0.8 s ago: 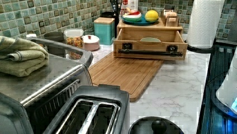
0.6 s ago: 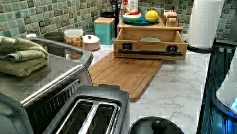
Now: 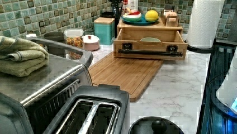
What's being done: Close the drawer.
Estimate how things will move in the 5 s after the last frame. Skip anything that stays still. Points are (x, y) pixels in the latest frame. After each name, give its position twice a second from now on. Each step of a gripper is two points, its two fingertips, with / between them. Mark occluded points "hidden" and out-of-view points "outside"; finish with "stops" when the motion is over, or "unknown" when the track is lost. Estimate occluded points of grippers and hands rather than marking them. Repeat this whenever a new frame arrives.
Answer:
wooden drawer with black handle: (150, 44) (150, 44) (150, 44) (150, 44) (150, 44) (150, 44) (150, 44) (150, 44) (150, 43) (150, 41) (149, 39)
robot gripper: (118, 20)/(117, 19) (121, 30)/(120, 29) (122, 38)/(121, 37) (123, 47)/(122, 45) (132, 58)/(131, 56) (143, 66)/(142, 64) (149, 65)/(148, 64) (153, 63)/(152, 61) (152, 61)/(151, 59) (150, 56)/(150, 55) (149, 50)/(148, 49)

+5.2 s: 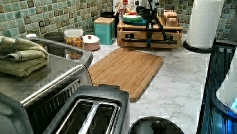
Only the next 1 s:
robot gripper: (149, 48)/(148, 47) (147, 45)/(146, 44) (146, 44)/(145, 43)

